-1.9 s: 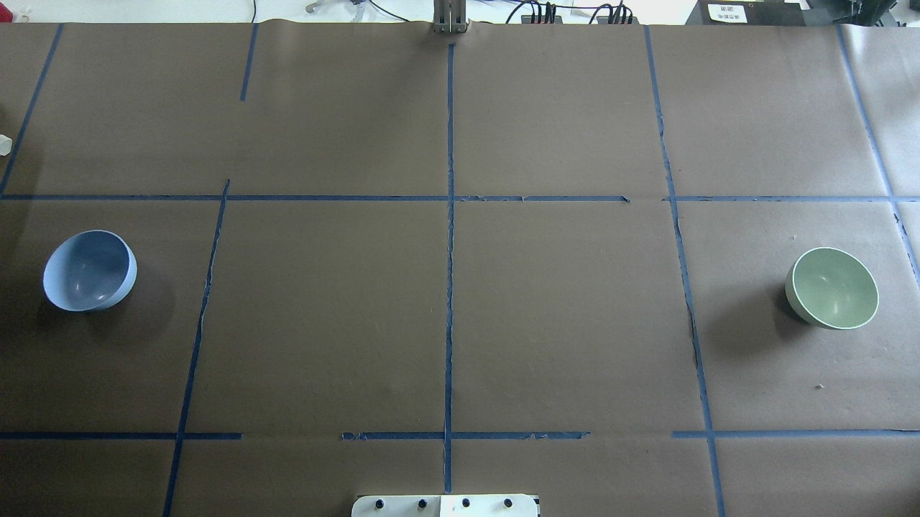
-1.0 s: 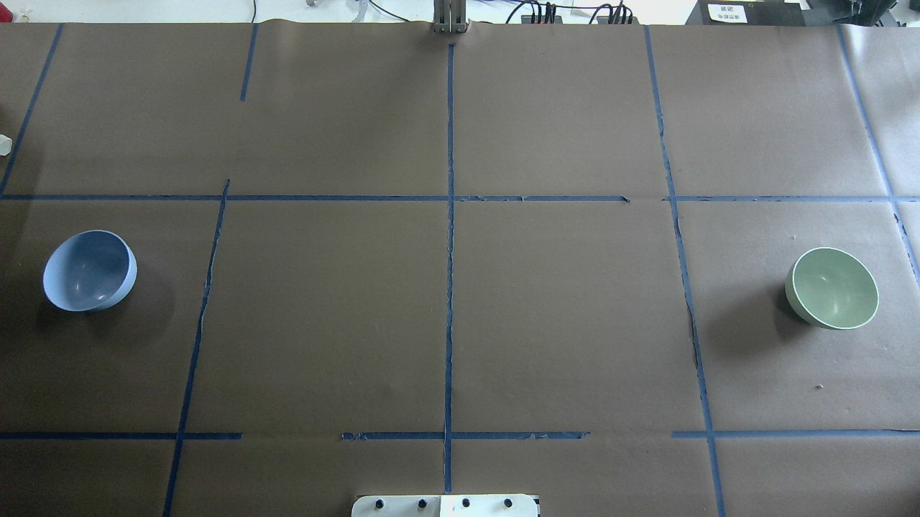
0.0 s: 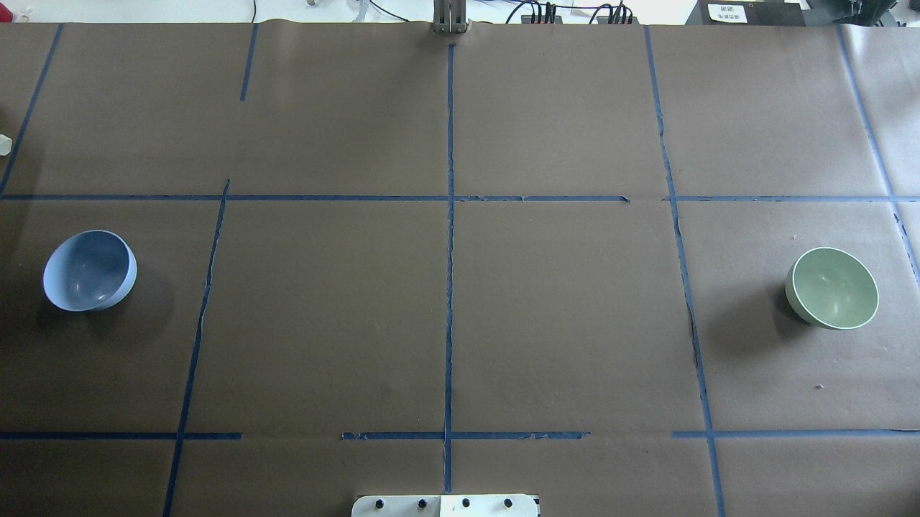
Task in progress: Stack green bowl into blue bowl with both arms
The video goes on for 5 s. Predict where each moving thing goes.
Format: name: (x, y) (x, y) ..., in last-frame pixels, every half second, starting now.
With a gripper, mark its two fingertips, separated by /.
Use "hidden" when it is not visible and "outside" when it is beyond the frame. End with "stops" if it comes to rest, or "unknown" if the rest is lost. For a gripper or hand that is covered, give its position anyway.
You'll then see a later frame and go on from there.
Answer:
blue bowl: (91, 271) (91, 271) (91, 271) (91, 271) (91, 271) (91, 271) (91, 271) (101, 269) (165, 208) (351, 227) (424, 253)
robot's left gripper: outside outside outside outside/(11, 219) (12, 249)/(63, 248) (25, 272)/(76, 271) (47, 282)/(80, 282) (60, 281)/(62, 281) (135, 227)/(137, 226) (320, 244)/(323, 243) (395, 276)/(397, 275)

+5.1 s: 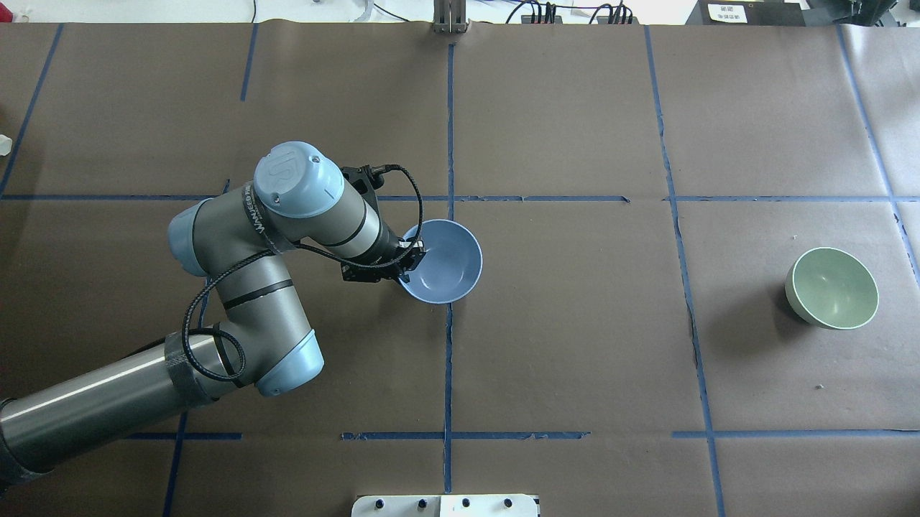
green bowl: (832, 289) (832, 289) (832, 289) (832, 289) (832, 289) (825, 284) (776, 250) (727, 216) (657, 194) (539, 198) (472, 221)
robot's left gripper: (403, 278)/(405, 278) (405, 281)/(419, 276) (351, 260)/(404, 245) (272, 237)/(334, 231) (212, 227)/(276, 227) (196, 223)/(260, 225) (190, 218)/(254, 220) (178, 218)/(242, 222) (102, 194)/(164, 211) (31, 175)/(96, 193) outside/(51, 200)
robot's right gripper: outside outside outside outside (875, 256)/outside (833, 288)/(869, 292) (843, 290)/(848, 290) (812, 247)/(814, 248) (671, 204)/(673, 205) (555, 213)/(558, 215) (492, 239)/(494, 240)

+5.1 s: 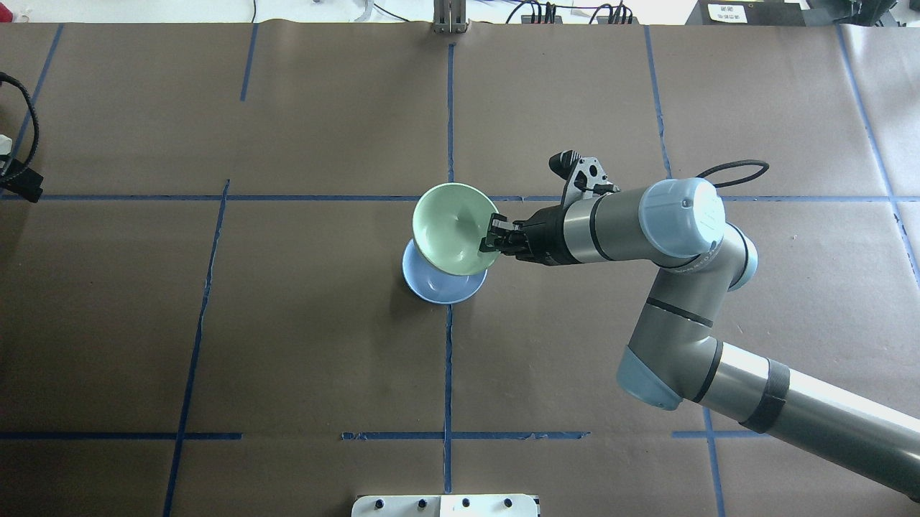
green bowl: (456, 228) (446, 260) stops
robot's left gripper: outside/(34, 195) outside outside outside outside outside outside stops
robot's right gripper: (484, 245)/(486, 246) (473, 245)/(492, 254) (483, 206)/(528, 229) (556, 176)/(609, 189) (702, 161)/(754, 160) (829, 187)/(882, 182) (897, 182)/outside outside outside outside outside

